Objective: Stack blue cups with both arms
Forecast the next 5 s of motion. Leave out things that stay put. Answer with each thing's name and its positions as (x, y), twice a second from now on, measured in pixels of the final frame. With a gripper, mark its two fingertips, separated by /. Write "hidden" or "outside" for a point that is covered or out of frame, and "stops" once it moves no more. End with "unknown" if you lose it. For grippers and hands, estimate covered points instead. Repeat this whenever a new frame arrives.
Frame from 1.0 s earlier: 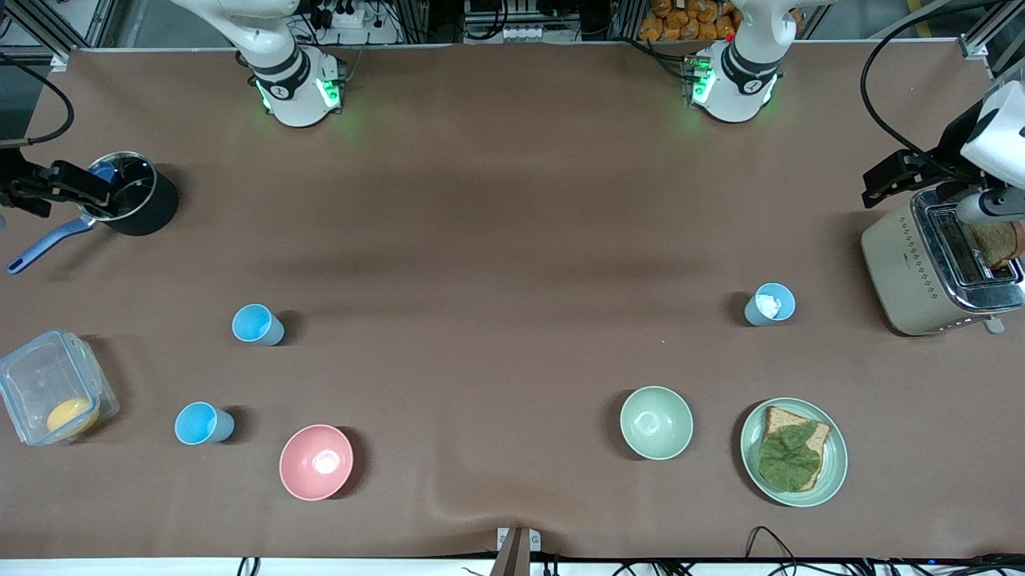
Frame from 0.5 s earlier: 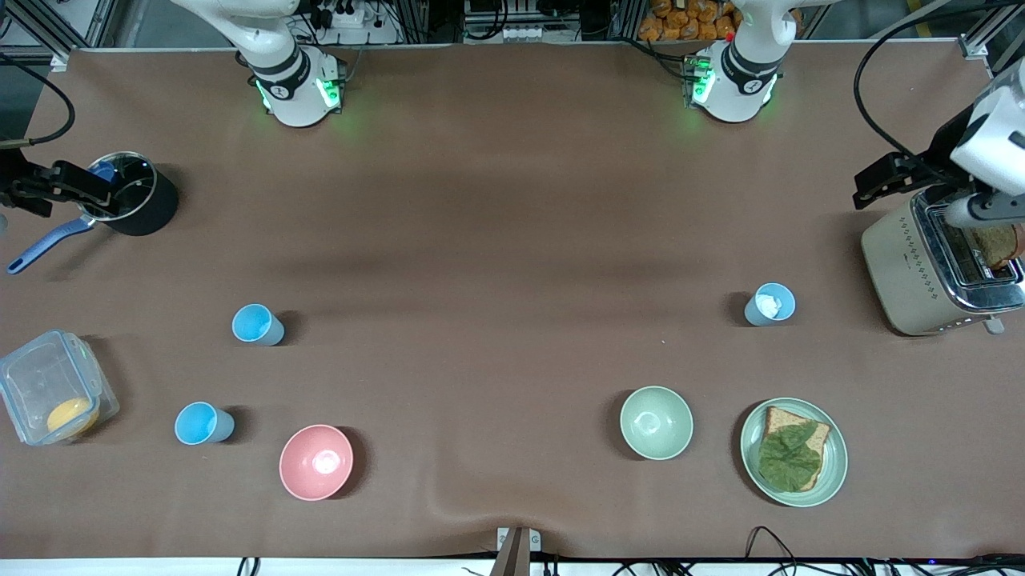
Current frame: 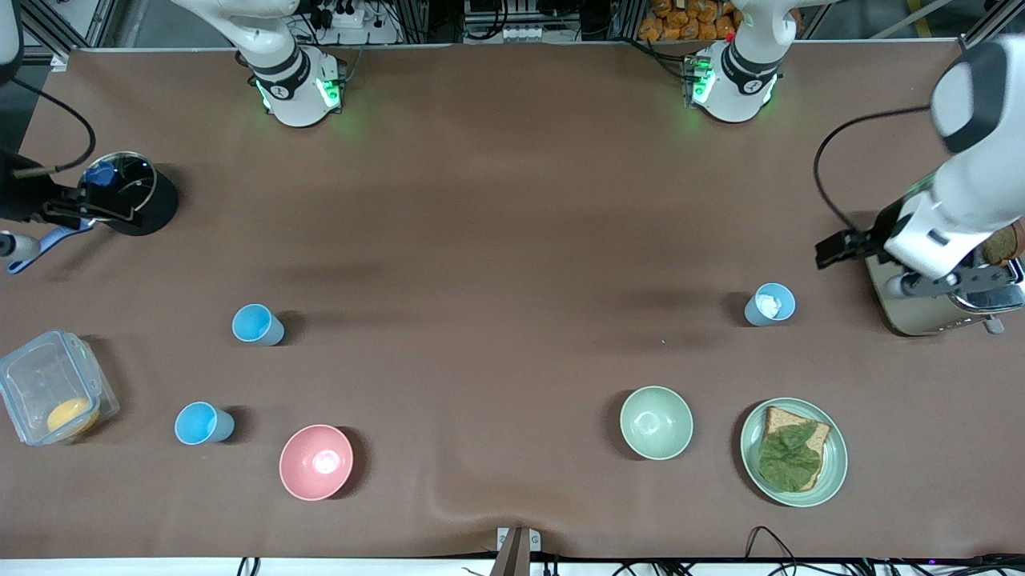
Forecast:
blue cup: (258, 325) (258, 325) (258, 325) (258, 325) (258, 325) (262, 322) (277, 308) (325, 281) (401, 253) (455, 253) (495, 260)
pale blue cup: (770, 304) (770, 304) (758, 303) (710, 299) (662, 294) (609, 288) (537, 276) (505, 274) stops
robot's left gripper: (821, 265)/(876, 260) (792, 290)/(837, 284) (779, 303)/(816, 297) (787, 304)/(793, 303) (731, 307)/(733, 306) (606, 277)/(608, 277) (542, 266)/(544, 265) (512, 269)/(519, 265) (527, 271)/(561, 246) (652, 267)/(702, 242) (768, 260)/(829, 243)
robot's right gripper: (82, 224)/(139, 222) (107, 252)/(153, 256) (169, 305)/(209, 309) (193, 319)/(230, 325) (222, 319)/(256, 326) (242, 322)/(253, 324) (258, 312)/(259, 313) (316, 280)/(318, 281) (386, 257)/(388, 257) (438, 257)/(440, 257) (481, 263)/(483, 263)

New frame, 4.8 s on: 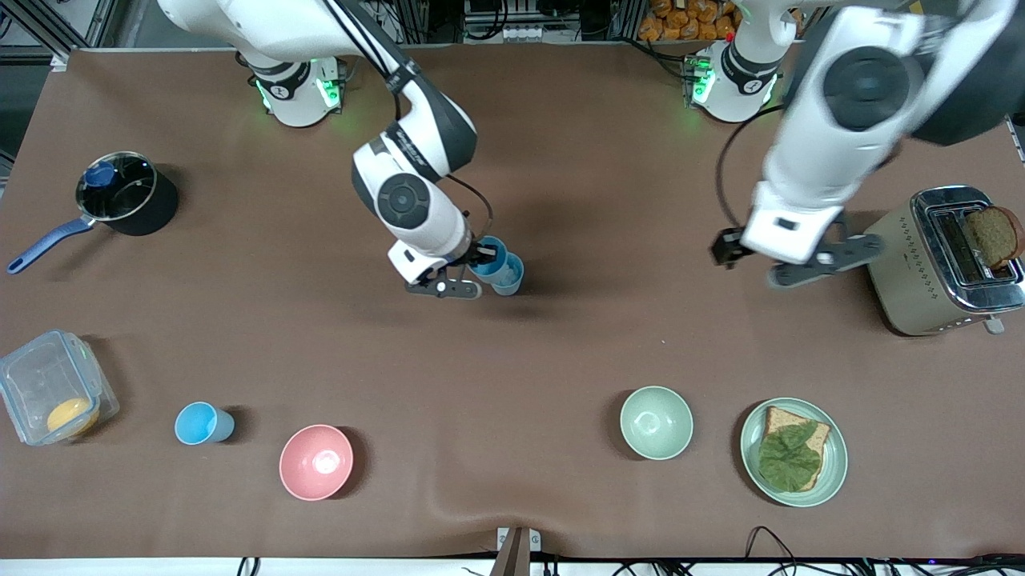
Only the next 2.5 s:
robot's left gripper: (732, 264)/(789, 244) (807, 251)/(869, 237) (817, 233)/(882, 220) (868, 214)/(934, 203) (873, 199)/(943, 189) (868, 191)/(937, 182)
robot's right gripper: (473, 262)/(475, 262) (486, 260)/(488, 261) (472, 266)/(496, 269) (357, 277)/(405, 272) (171, 260)/(227, 251) (94, 236)/(156, 223)

